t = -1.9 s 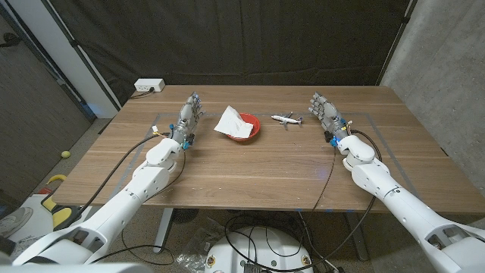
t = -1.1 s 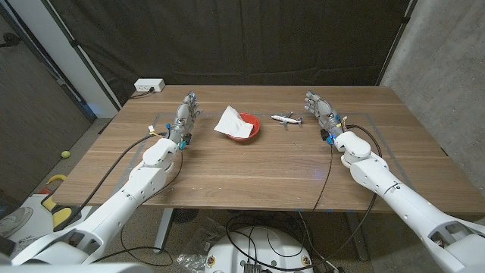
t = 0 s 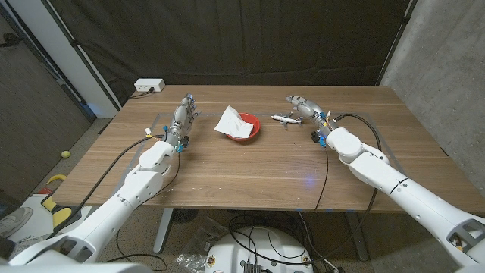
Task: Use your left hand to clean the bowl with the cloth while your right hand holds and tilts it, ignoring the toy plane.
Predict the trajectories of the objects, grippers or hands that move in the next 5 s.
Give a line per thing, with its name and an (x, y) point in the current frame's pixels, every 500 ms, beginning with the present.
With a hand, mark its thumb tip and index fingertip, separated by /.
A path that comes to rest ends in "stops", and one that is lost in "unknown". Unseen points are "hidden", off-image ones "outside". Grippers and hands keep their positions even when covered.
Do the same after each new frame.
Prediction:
right robot hand: (292, 108)/(287, 98) (281, 108)/(280, 98) (270, 107)/(272, 98) (258, 107)/(264, 98) (252, 110)/(257, 100) (249, 112)/(254, 103) (246, 116)/(252, 106) (246, 118)/(251, 109) (245, 120)/(250, 111) (247, 121)/(251, 113) (251, 120)/(253, 114)

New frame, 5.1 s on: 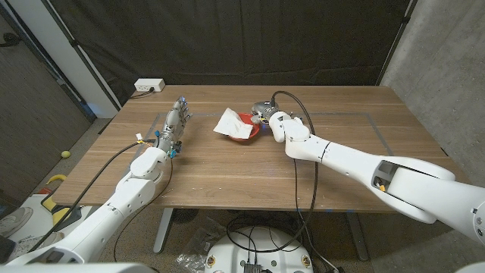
red bowl: (243, 127) (246, 128) (252, 129) (248, 127) (247, 123) (246, 119) (246, 114) (246, 108) (246, 104) (246, 100) (246, 99)
white cloth: (232, 125) (235, 127) (244, 133) (240, 133) (239, 133) (236, 139) (234, 140) (235, 139) (235, 143) (235, 147) (235, 148)
left robot hand: (192, 114)/(183, 97) (191, 114)/(182, 97) (191, 114)/(181, 96) (192, 114)/(183, 96) (196, 114)/(186, 95) (202, 113)/(193, 95) (207, 112)/(200, 97) (219, 114)/(208, 99) (223, 122)/(216, 106) (227, 129)/(223, 113) (236, 132)/(230, 113)
right robot hand: (252, 120)/(254, 114) (253, 124)/(255, 115) (255, 124)/(257, 116) (253, 122)/(256, 114) (254, 116)/(257, 110) (256, 111)/(259, 104) (257, 107)/(261, 100) (258, 102)/(263, 94) (258, 98)/(264, 90) (258, 93)/(264, 86) (258, 93)/(264, 85)

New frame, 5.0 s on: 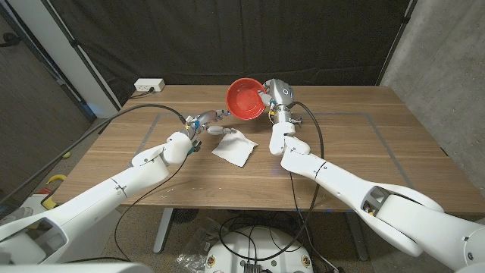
red bowl: (246, 99) (247, 99) (248, 97) (248, 97) (248, 97) (249, 97) (255, 95) (261, 93) (266, 93) (268, 94) (260, 96)
white cloth: (235, 148) (235, 148) (235, 149) (234, 148) (233, 147) (233, 146) (232, 130) (231, 114) (226, 104) (221, 96) (222, 93)
left robot hand: (236, 132)/(230, 113) (242, 144)/(242, 122) (239, 149)/(240, 133) (235, 148)/(238, 135) (232, 146)/(235, 138) (229, 144)/(233, 141) (227, 128)/(228, 124) (225, 113)/(224, 108) (218, 104)/(221, 100) (213, 97)/(217, 93) (217, 94)/(219, 90)
right robot hand: (258, 93)/(264, 85) (259, 92)/(265, 85) (261, 91)/(266, 84) (261, 91)/(266, 84) (261, 91)/(266, 84) (261, 91)/(267, 84) (267, 91)/(274, 85) (272, 91)/(280, 86) (275, 94)/(283, 89) (274, 95)/(284, 91) (266, 95)/(275, 90)

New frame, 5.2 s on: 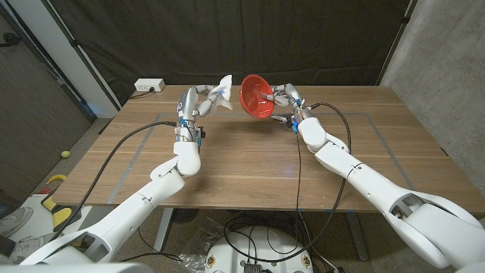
red bowl: (257, 96) (252, 100) (250, 100) (247, 101) (250, 96) (255, 88) (259, 84) (256, 86) (253, 90) (250, 94) (251, 98)
white cloth: (222, 93) (226, 96) (225, 95) (225, 93) (229, 96) (230, 99) (229, 98) (231, 94) (232, 89) (226, 82) (222, 80)
left robot hand: (218, 93)/(221, 89) (224, 96)/(225, 91) (223, 96)/(225, 91) (222, 96)/(225, 90) (225, 98)/(228, 92) (227, 100)/(229, 94) (226, 100)/(228, 93) (227, 96)/(229, 90) (227, 91)/(230, 85) (221, 85)/(224, 79) (216, 84)/(219, 78)

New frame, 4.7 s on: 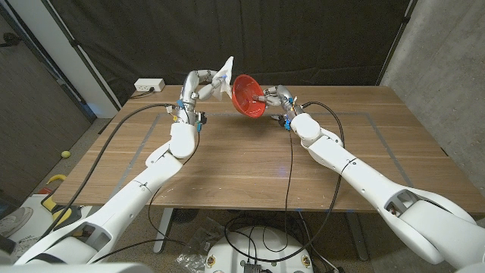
red bowl: (249, 96) (252, 99) (255, 103) (258, 115) (261, 126) (262, 136) (264, 141) stops
white cloth: (224, 78) (221, 82) (217, 89) (210, 101) (205, 111) (202, 120) (203, 125) (206, 132) stops
left robot hand: (218, 82)/(221, 76) (215, 85)/(217, 79) (210, 91)/(212, 85) (205, 100)/(205, 97) (200, 109)/(199, 107) (197, 117)/(196, 116) (199, 122)/(196, 118) (203, 122)/(198, 109) (207, 117)/(199, 102) (211, 110)/(199, 92) (207, 103)/(195, 85)
right robot hand: (254, 97)/(264, 92) (258, 98)/(268, 92) (262, 101)/(271, 93) (264, 110)/(271, 101) (267, 119)/(271, 110) (269, 128)/(271, 118) (270, 134)/(271, 123) (270, 134)/(269, 122) (268, 126)/(270, 117) (266, 117)/(268, 110) (264, 104)/(269, 99)

